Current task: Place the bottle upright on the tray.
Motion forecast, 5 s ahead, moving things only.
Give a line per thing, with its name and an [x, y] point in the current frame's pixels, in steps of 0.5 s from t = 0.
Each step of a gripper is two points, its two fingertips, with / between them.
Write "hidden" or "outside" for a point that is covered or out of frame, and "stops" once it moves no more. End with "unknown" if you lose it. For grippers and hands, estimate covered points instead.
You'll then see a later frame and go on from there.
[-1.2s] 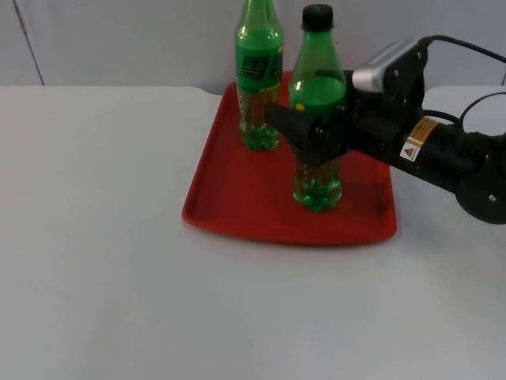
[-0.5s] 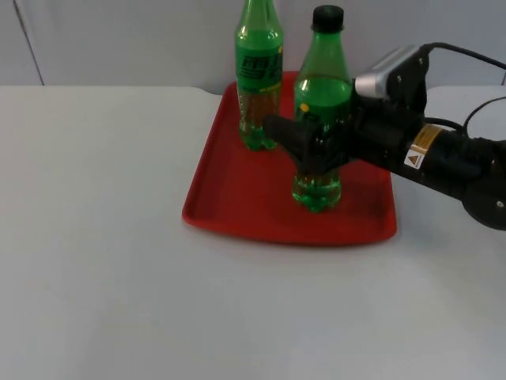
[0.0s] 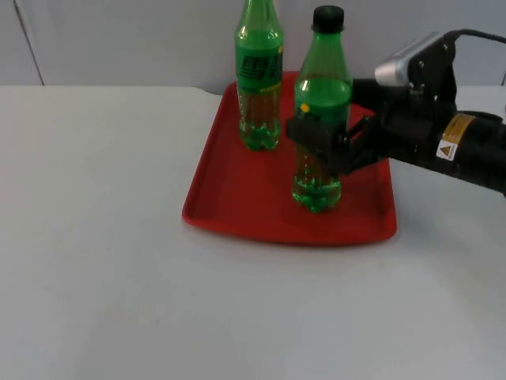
black robot gripper: [288, 127]/[336, 89] [319, 163]/[379, 127] [382, 164]/[388, 158] [399, 166]/[404, 161] [410, 156]/[414, 150] outside outside outside outside outside outside

